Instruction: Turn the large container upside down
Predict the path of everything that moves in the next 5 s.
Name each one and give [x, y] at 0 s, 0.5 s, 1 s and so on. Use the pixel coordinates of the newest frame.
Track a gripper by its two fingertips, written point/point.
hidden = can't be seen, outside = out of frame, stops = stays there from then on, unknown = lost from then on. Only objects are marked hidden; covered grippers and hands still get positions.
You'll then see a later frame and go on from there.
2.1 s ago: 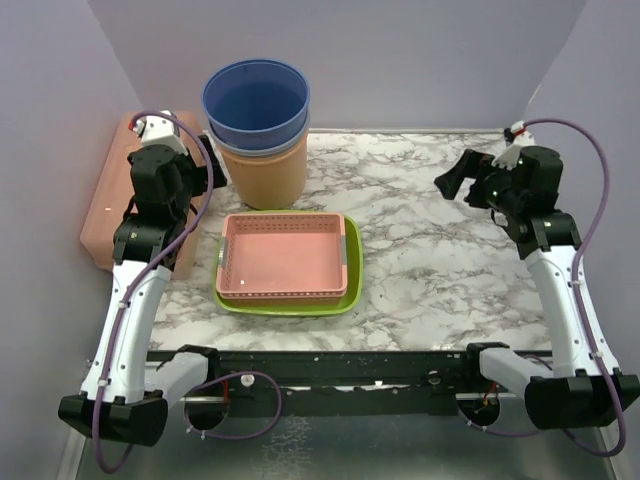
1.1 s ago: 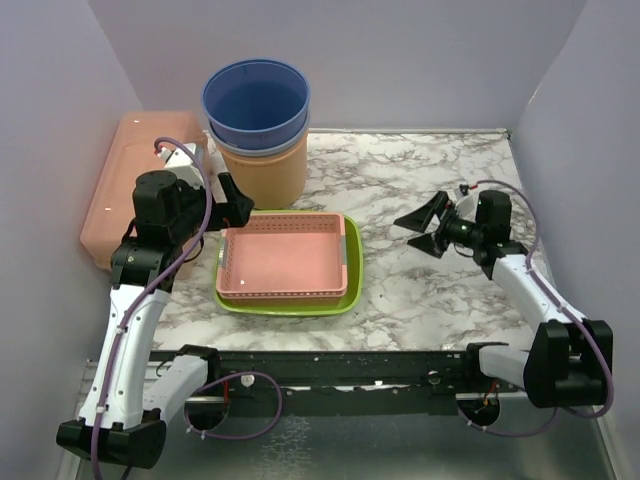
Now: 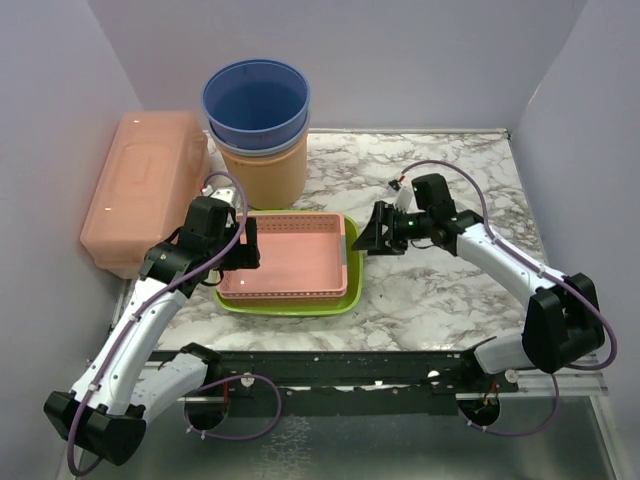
robot's left gripper: [226, 255]/[259, 255] [224, 261]/[248, 259] [216, 257]/[236, 250] [214, 259]/[233, 251] [223, 260]/[233, 256] [220, 263]/[227, 260] [224, 261]/[229, 259] [231, 257]/[236, 255] stops
robot's right gripper: [354, 247]/[368, 251] [349, 245]/[358, 249] [343, 246]/[351, 251] [337, 242]/[344, 248] [337, 242]/[340, 245] [329, 238]/[334, 241] [325, 232]/[334, 239] [322, 248]/[332, 256] [328, 233]/[338, 246] [334, 241]/[337, 246] [334, 231]/[336, 240]

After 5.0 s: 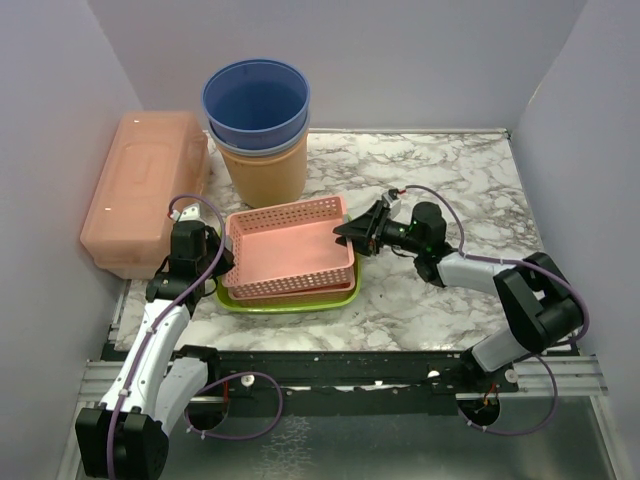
pink perforated basket: [289, 247] [290, 248] [290, 247] [290, 244] [293, 242] [321, 213] [391, 188] [445, 187] [459, 194] [449, 188] [446, 196]
robot's left gripper: [228, 256]/[232, 254] [228, 255]/[232, 254] [228, 255]/[232, 253] [221, 256]/[238, 249] [208, 253]/[240, 240] stops
robot's right gripper: [334, 231]/[336, 240] [337, 226]/[339, 239] [341, 226]/[342, 232] [338, 224]/[338, 226] [340, 220]/[341, 222] [355, 203]/[356, 204] [419, 182]/[421, 183] [458, 184]/[462, 185] [449, 171]/[452, 172] [434, 164]/[438, 164] [433, 171]/[437, 171]

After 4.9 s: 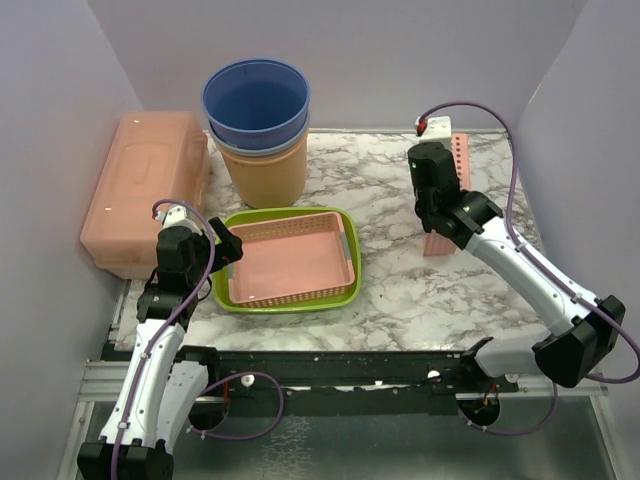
pink perforated basket: [446, 193] [446, 203] [446, 212] [444, 219] [443, 226] [442, 230] [442, 230] [442, 230] [440, 223] [443, 216] [447, 211]
robot's right gripper: [432, 170]/[436, 170] [432, 167]/[436, 166] [402, 204]/[405, 202] [390, 223]/[397, 220] [383, 229]/[405, 225] [397, 246]/[425, 265] [406, 243]/[426, 268] [423, 237]/[444, 262] [415, 228]/[444, 243] [437, 214]/[468, 228] [388, 154]/[411, 160]

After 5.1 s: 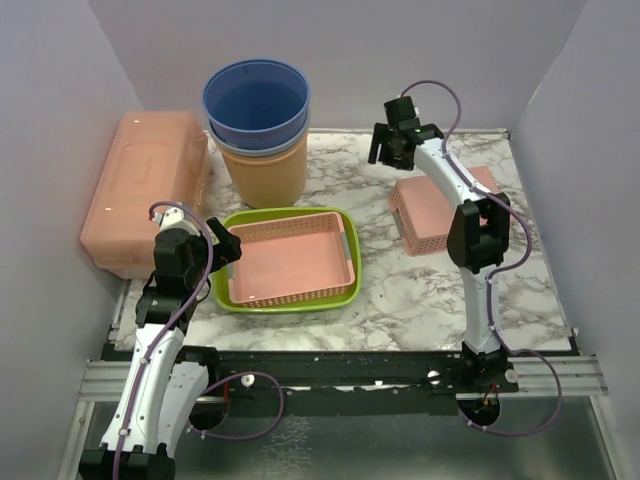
pink perforated basket: [448, 211] [450, 211] [453, 211] [479, 235] [498, 241] [498, 241] [498, 238] [498, 224] [497, 201] [497, 200] [497, 188]
robot's right gripper: [372, 163]/[395, 167] [373, 185]/[397, 186] [377, 168]/[402, 171] [398, 226]/[424, 227] [429, 258]/[456, 270] [454, 273]/[472, 302] [498, 258]/[508, 293] [498, 231]/[517, 260] [506, 195]/[528, 221] [484, 212]/[508, 238] [489, 196]/[513, 219]

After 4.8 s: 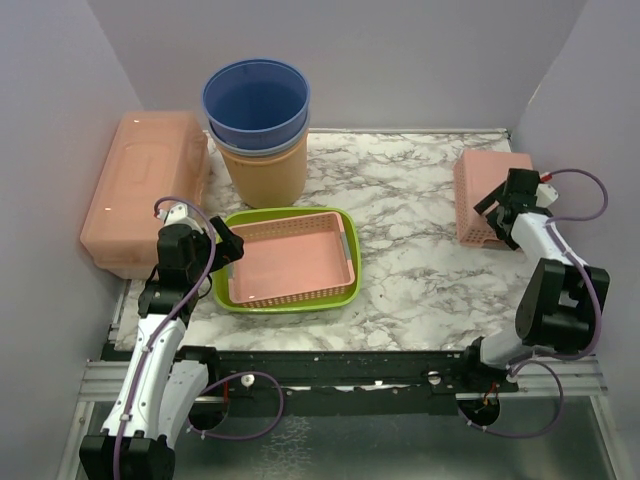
pink perforated basket: [497, 199] [496, 176] [497, 169] stops
robot's right gripper: [485, 215]/[509, 239] [490, 186]/[514, 207] [491, 177]/[515, 198] [490, 172]/[514, 192] [486, 171]/[512, 190] [479, 172]/[505, 191] [404, 200]/[423, 211] [369, 240]/[386, 243] [335, 249]/[352, 250] [332, 251]/[349, 253] [330, 251]/[343, 254]

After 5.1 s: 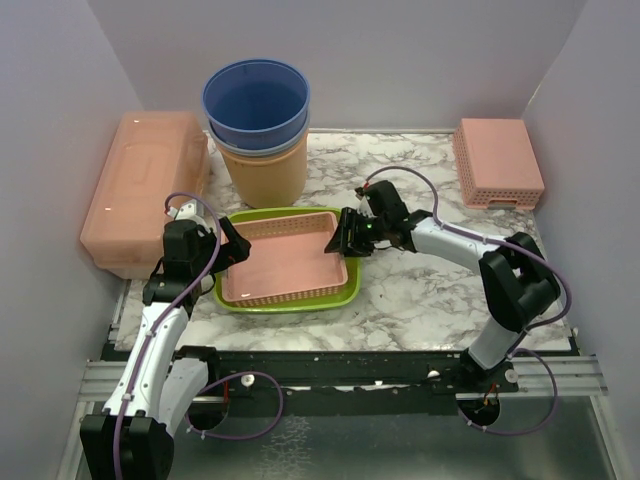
pink perforated basket: [284, 259] [278, 258] [274, 256] [275, 256] [286, 250] [319, 230] [352, 209] [381, 195] [395, 198] [410, 202] [411, 206]
robot's left gripper: [219, 254]/[248, 243] [221, 254]/[249, 244] [221, 254]/[249, 244] [214, 251]/[245, 240] [195, 249]/[226, 234] [190, 252]/[221, 235] [191, 253]/[222, 236] [193, 254]/[224, 237] stops
robot's right gripper: [326, 251]/[338, 255] [315, 245]/[326, 254] [313, 239]/[317, 246] [317, 246]/[318, 247] [319, 242]/[320, 243] [335, 230]/[336, 231] [374, 208]/[376, 209] [414, 204]/[416, 205] [442, 196]/[445, 196] [416, 236]/[418, 234] [408, 243]/[410, 240]

